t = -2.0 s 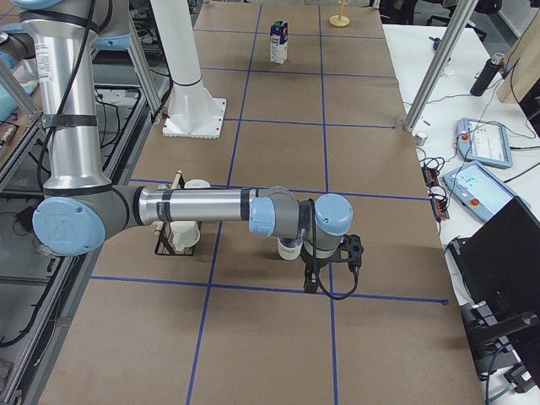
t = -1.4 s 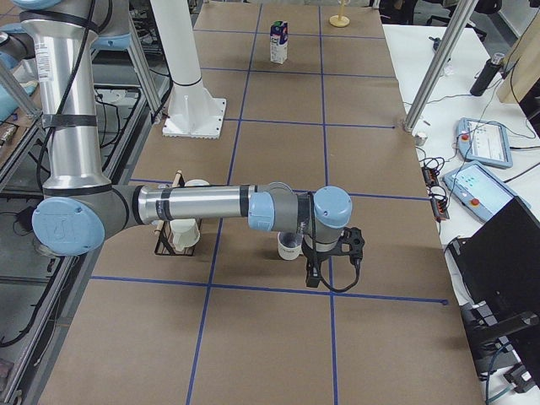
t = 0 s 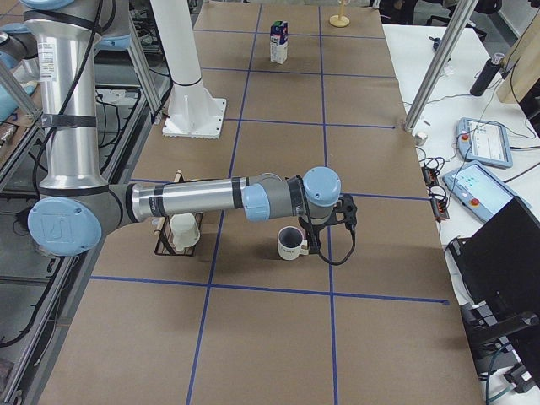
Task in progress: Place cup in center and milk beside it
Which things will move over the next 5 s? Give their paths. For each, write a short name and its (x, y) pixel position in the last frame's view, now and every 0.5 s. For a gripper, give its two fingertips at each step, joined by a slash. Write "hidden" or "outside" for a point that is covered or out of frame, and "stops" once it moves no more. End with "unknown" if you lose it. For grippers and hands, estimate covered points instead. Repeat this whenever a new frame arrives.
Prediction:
white mug: (291, 244) (291, 244) (291, 244) (294, 233) (305, 194) (316, 155) (323, 125) stops
robot's right gripper: (308, 219)/(312, 247) (293, 227)/(297, 252) (286, 243)/(290, 268) (288, 248)/(290, 259) (300, 222)/(300, 223) (320, 162)/(321, 163) (330, 122)/(330, 123) (327, 118)/(327, 118) (324, 122)/(324, 123) (325, 114)/(329, 120) (335, 102)/(341, 118)

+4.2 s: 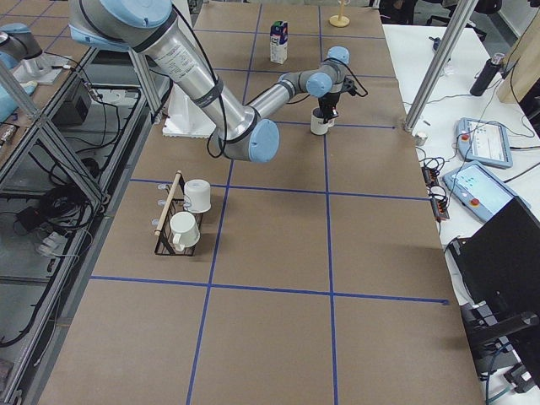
blue and white milk carton: (278, 42) (278, 42) (278, 42) (278, 42) (278, 42) (278, 42) (278, 42) (278, 42) (279, 42) (286, 41) (293, 40)
robot's left gripper: outside outside outside outside (285, 8)/(282, 16) (284, 16)/(280, 24) (286, 21)/(281, 30) (287, 23)/(281, 32) (286, 27)/(280, 35) (283, 29)/(280, 33) (296, 24)/(294, 28)
robot's right gripper: (324, 122)/(325, 123) (328, 106)/(334, 116) (338, 114)/(343, 131) (348, 138)/(350, 160) (344, 150)/(345, 171) (343, 152)/(343, 173) stops

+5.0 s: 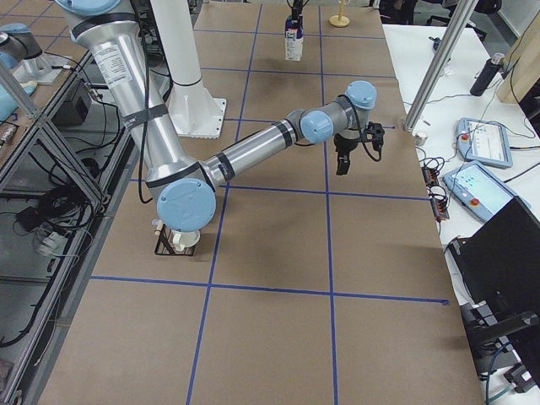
blue and white milk carton: (294, 40) (307, 58) (320, 76) (329, 90) (327, 94) stops
robot's left gripper: (298, 24)/(295, 28) (324, 31)/(323, 36) (340, 62)/(341, 67) (333, 79)/(334, 84) (329, 82)/(330, 88) (326, 77)/(327, 87) (328, 52)/(329, 63) (323, 21)/(323, 31) (321, 15)/(323, 24) outside/(310, 7) outside
robot's right gripper: (338, 152)/(339, 173) (338, 153)/(339, 174) (338, 152)/(339, 173) (338, 152)/(339, 173) (337, 153)/(339, 174) (337, 152)/(338, 174) (337, 156)/(338, 177) (340, 174)/(342, 196) (348, 209)/(351, 233) (338, 232)/(338, 260) (333, 239)/(332, 267)

